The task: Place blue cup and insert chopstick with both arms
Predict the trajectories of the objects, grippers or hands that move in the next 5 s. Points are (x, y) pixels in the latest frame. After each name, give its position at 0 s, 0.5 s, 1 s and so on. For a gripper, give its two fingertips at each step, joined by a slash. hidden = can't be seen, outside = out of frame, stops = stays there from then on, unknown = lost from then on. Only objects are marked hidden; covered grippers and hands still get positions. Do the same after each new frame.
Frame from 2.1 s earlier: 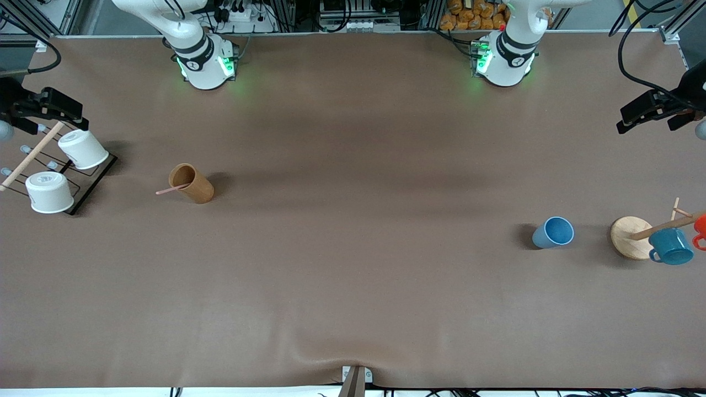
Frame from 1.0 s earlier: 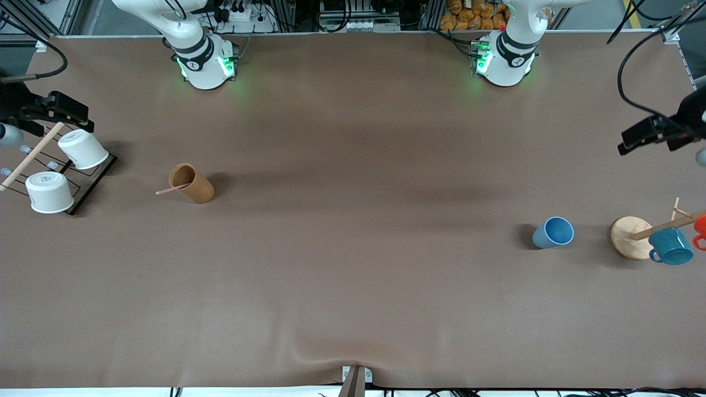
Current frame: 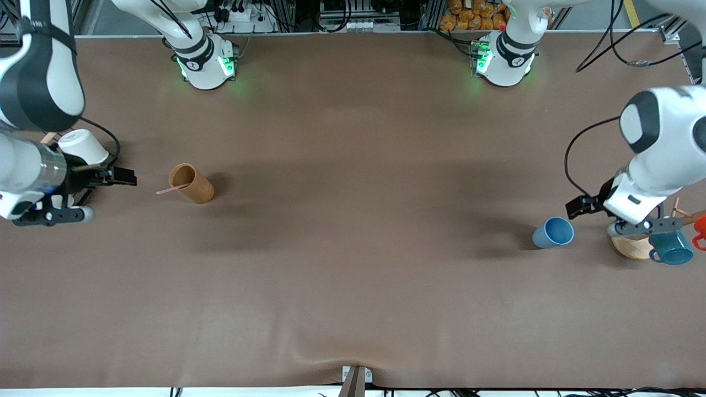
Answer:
blue plastic cup: (554, 233) (554, 233) (551, 233) (547, 234) (518, 233) (470, 228) (428, 219) (388, 207) (366, 196) hidden hidden
robot's left gripper: (571, 217)/(607, 214) (563, 233)/(596, 232) (560, 233)/(583, 232) (566, 234)/(568, 234) (537, 236)/(538, 237) (474, 230)/(476, 230) (439, 224)/(441, 225) (401, 207)/(402, 207) (367, 188)/(369, 189) (360, 181)/(361, 181) (359, 184)/(366, 184)
robot's right gripper: (96, 185)/(135, 182) (127, 196)/(160, 196) (137, 195)/(168, 201) (146, 196)/(176, 202) (150, 188)/(179, 193) (153, 187)/(177, 192) (154, 188)/(176, 192) (157, 188)/(174, 192) (160, 189)/(172, 191) (165, 189)/(168, 190) (160, 192)/(163, 192)

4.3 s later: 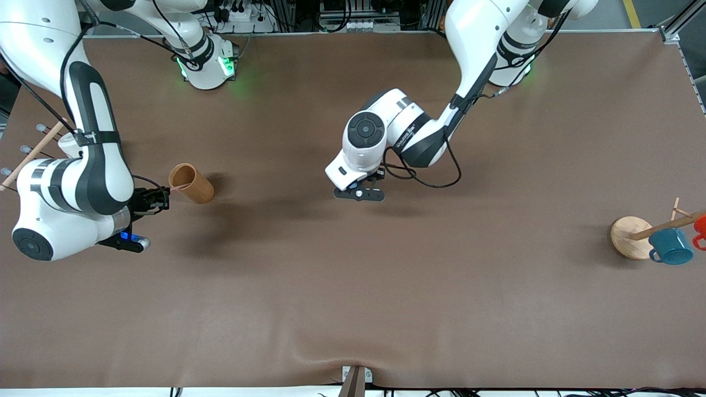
pink chopstick: (174, 189) (174, 188) (174, 187) (174, 186) (175, 183) (185, 181) (202, 186) (230, 194) (275, 191) (319, 183) (344, 171)
robot's left gripper: (358, 179)/(359, 179) (361, 183)/(364, 183) (353, 190)/(376, 191) (438, 199)/(478, 193) (525, 196)/(564, 182) (574, 181)/(616, 168) (592, 166)/(636, 155) (602, 158)/(648, 150) (622, 150)/(670, 143) (617, 149)/(665, 143) (612, 148)/(660, 143)
robot's right gripper: (165, 189)/(168, 190) (163, 191)/(166, 191) (153, 191)/(157, 192) (157, 186)/(160, 186) (163, 183)/(167, 183) (169, 181)/(173, 181) (185, 181)/(189, 180) (213, 187)/(217, 186) (262, 183)/(266, 182) (307, 171)/(311, 170) (332, 156)/(335, 154)

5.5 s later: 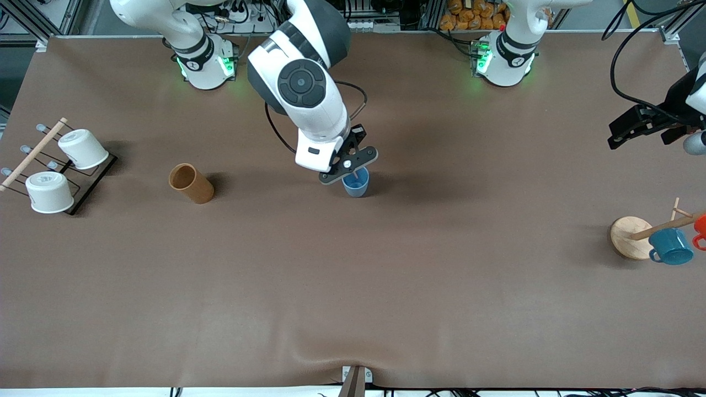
pink chopstick: (354, 169) (353, 172) (352, 176) (347, 182) stops
robot's right gripper: (343, 155)/(346, 153) (342, 158)/(345, 157) (342, 160)/(345, 158) (330, 166)/(352, 154) (236, 178)/(274, 168) (115, 157)/(160, 153) (29, 131)/(75, 129) (19, 105)/(65, 107) stops

